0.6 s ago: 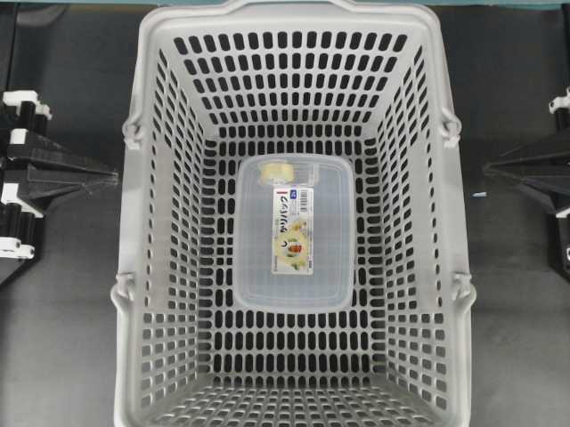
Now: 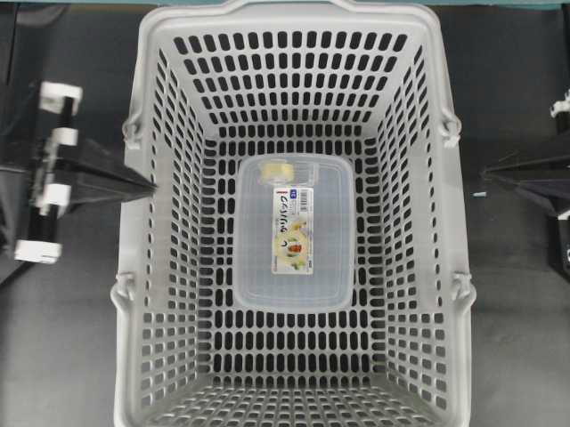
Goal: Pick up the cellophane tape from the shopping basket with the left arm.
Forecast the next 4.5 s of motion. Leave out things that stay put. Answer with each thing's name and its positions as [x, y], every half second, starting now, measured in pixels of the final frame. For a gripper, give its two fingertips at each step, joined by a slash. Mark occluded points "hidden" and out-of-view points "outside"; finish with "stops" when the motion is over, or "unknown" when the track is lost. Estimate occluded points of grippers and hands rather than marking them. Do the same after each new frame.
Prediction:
yellowish cellophane tape roll: [292, 246] [292, 246] [292, 246] [292, 246] [292, 246] [292, 246] [295, 237] [302, 215] [304, 208] [304, 206]
robot's left gripper: [160, 187]/[159, 194] [226, 191]/[225, 197] [274, 180]/[270, 242] [301, 207]/[295, 273] [297, 217]/[291, 279] [295, 226]/[290, 277] [299, 223]/[295, 262] [301, 183]/[298, 232] [305, 183]/[301, 232] [304, 180]/[301, 229]
robot's right gripper: [501, 179]/[500, 165] [500, 216]/[494, 139] stops

